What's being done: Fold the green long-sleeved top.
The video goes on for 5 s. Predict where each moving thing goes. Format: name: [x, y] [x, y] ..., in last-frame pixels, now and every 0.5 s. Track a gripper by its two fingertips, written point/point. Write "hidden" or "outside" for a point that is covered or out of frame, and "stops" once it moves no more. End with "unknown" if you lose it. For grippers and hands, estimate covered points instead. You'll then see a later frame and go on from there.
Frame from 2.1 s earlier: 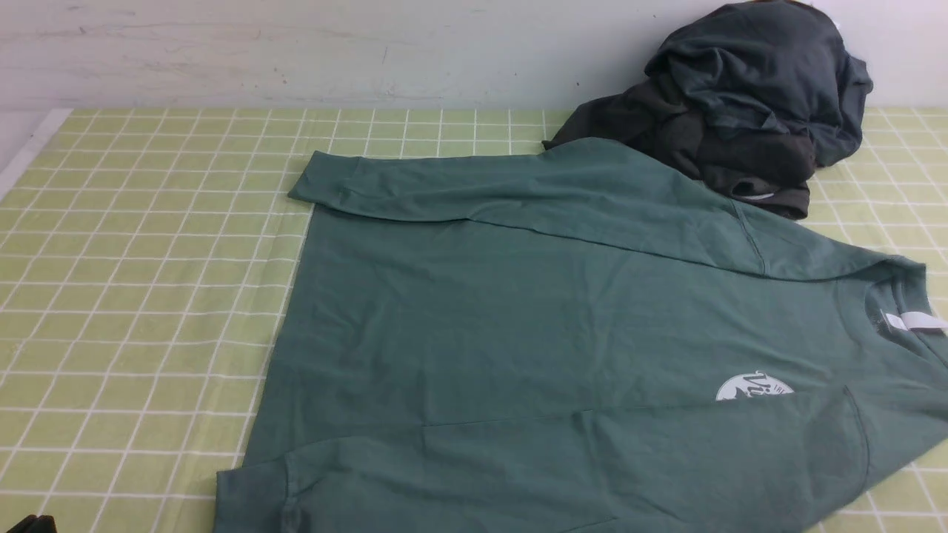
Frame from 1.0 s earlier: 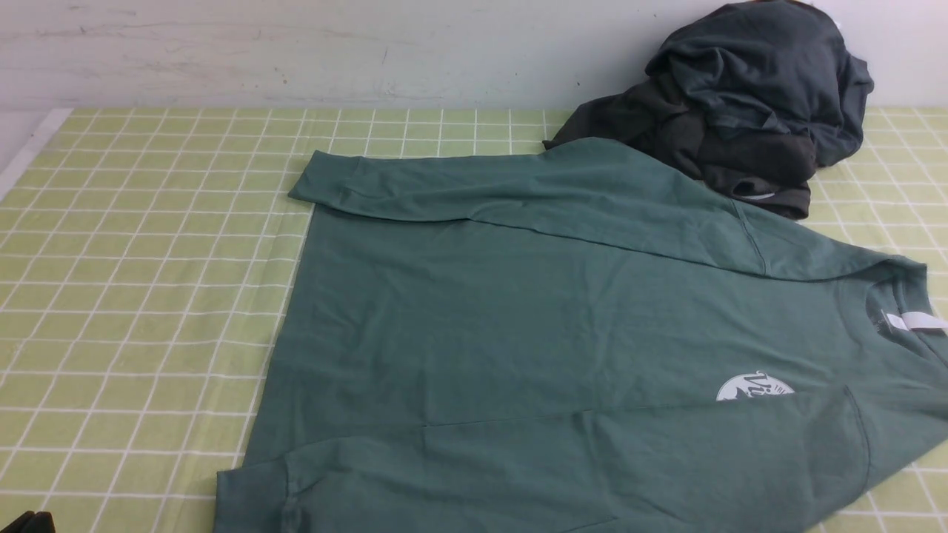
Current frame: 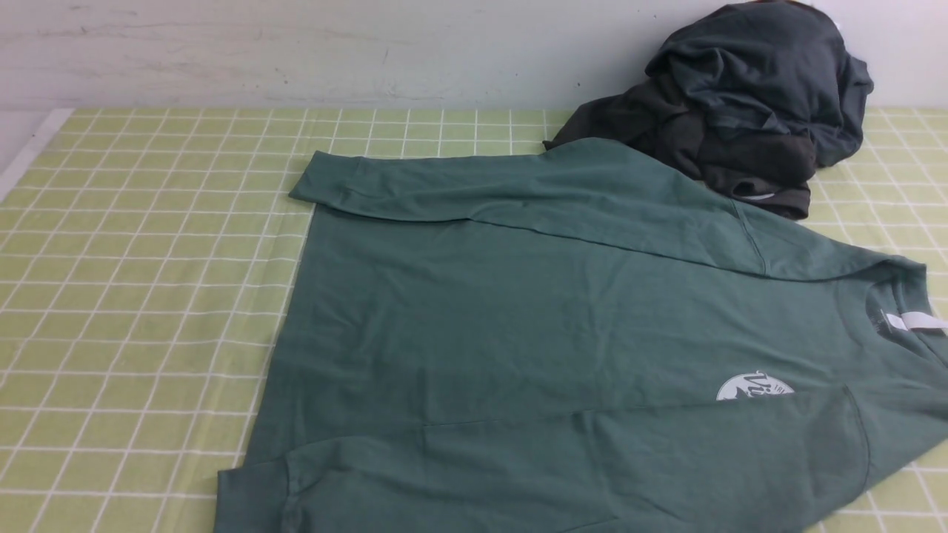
robot's left gripper: outside [183, 462]/[186, 462] [216, 499]/[258, 499] [249, 381]/[251, 381] [290, 223]/[293, 223] [279, 158]/[307, 155] [308, 185]/[311, 185] [268, 109]/[268, 109] [249, 325]/[257, 326] [233, 460]/[255, 493] outside
robot's right gripper: outside outside [851, 414]/[851, 414] [844, 413]/[844, 413] [844, 413]/[844, 413] [844, 411]/[844, 411] [840, 423]/[840, 423] [835, 414]/[835, 414] [834, 415]/[834, 415] [821, 442]/[821, 442] [804, 443]/[804, 443]

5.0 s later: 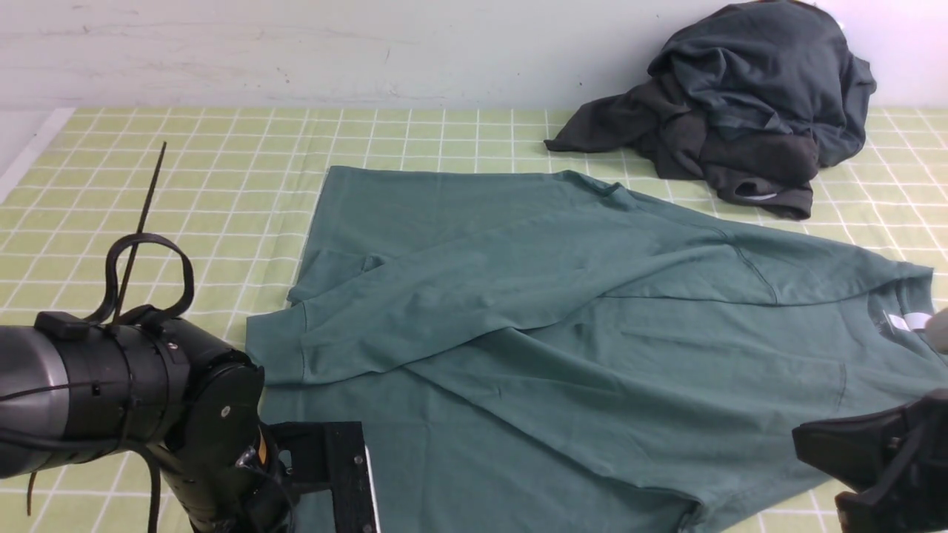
green long-sleeved top: [563, 355] [573, 346] [573, 346] [573, 346] [572, 343] [563, 315] [553, 279] [555, 275] [555, 275] [553, 270] [555, 244]
robot's left gripper: outside [250, 483]/[250, 483] [251, 482]/[251, 482] [254, 485]/[254, 485] [249, 490]/[249, 490] [263, 290]/[263, 290] [313, 123]/[313, 123] [310, 291]/[328, 296] [312, 291]/[330, 296] [305, 211]/[307, 211] [319, 111]/[321, 111]
robot's right gripper: [804, 443]/[804, 443] [795, 370]/[796, 369] [852, 494]/[846, 453] [842, 471]/[836, 450] [862, 440]/[862, 438] [846, 309]/[846, 308] [771, 203]/[771, 201] [776, 272]/[776, 271] [773, 274]/[773, 273] [789, 257]/[790, 255] [770, 185]/[771, 183]

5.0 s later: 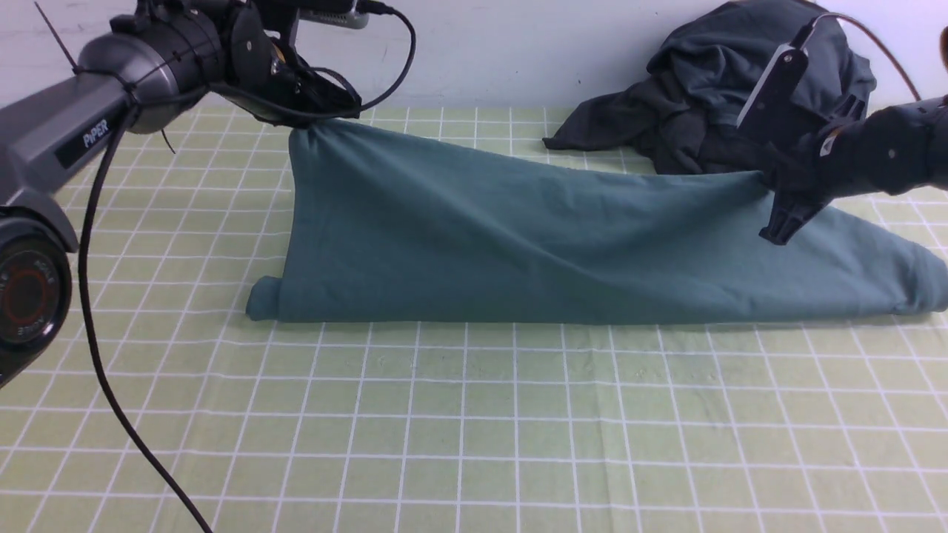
green long-sleeved top: [555, 244] [555, 242] [559, 244] [563, 247] [564, 247] [565, 245] [556, 238] [510, 245] [481, 249] stops
robot's left gripper: [319, 111]/[321, 111] [318, 133]/[320, 134] [265, 114]/[306, 124] [167, 81]/[167, 81] [31, 110]/[31, 110] outside outside outside outside outside outside
robot's right gripper: [770, 185]/[771, 183] [746, 194]/[747, 193] [773, 179]/[800, 159] [930, 309]/outside [922, 290]/outside [916, 297]/[928, 299] [868, 32]/[870, 32] [407, 128]/[411, 127] [356, 178]/[382, 170] [375, 235]/[393, 222] [370, 266]/[400, 247]

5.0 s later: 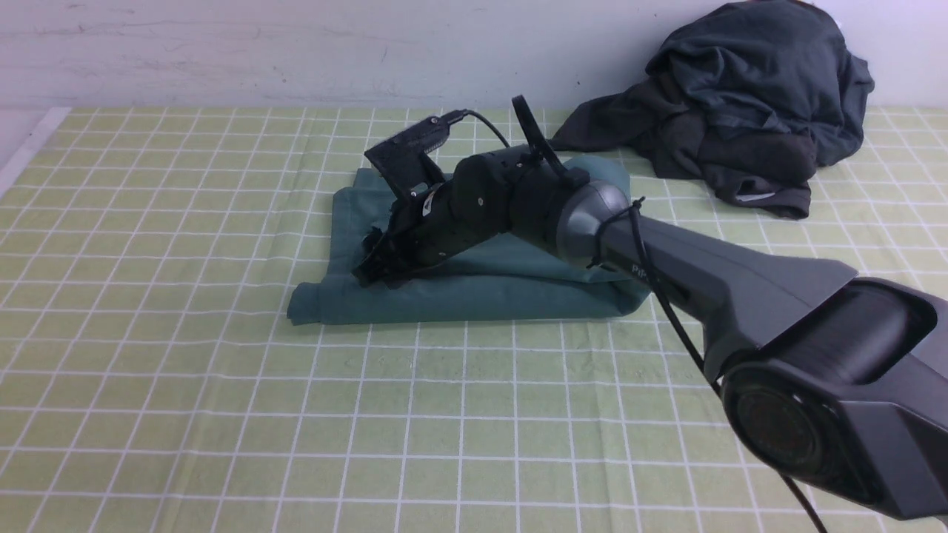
robot's right gripper: [369, 264]/[400, 245] [361, 189]/[364, 188] [316, 228]/[335, 216] [316, 241]/[317, 241] [362, 229]/[362, 229] outside outside outside outside outside outside

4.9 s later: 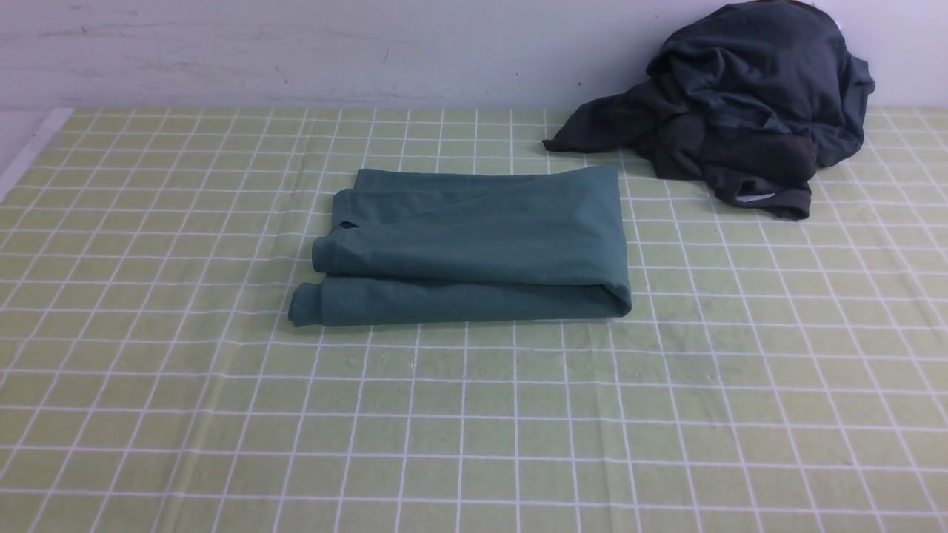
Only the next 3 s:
robot's left gripper: outside outside outside [75, 511]/[75, 511] outside stops

